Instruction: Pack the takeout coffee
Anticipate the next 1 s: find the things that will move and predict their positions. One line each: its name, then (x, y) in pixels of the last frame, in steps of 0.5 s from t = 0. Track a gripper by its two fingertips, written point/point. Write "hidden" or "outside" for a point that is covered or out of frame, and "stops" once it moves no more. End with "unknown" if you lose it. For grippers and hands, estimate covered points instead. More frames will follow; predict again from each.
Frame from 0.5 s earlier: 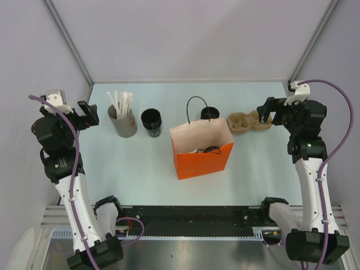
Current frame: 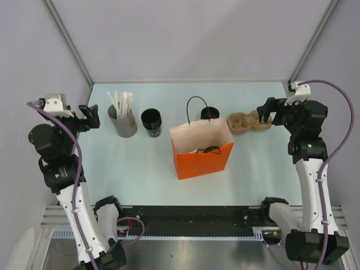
robot's left gripper: (71, 106)/(96, 104) (64, 102)/(92, 102) (60, 101)/(89, 101)
robot's right gripper: (258, 107)/(280, 106) (263, 104)/(286, 103) (268, 102)/(292, 101)

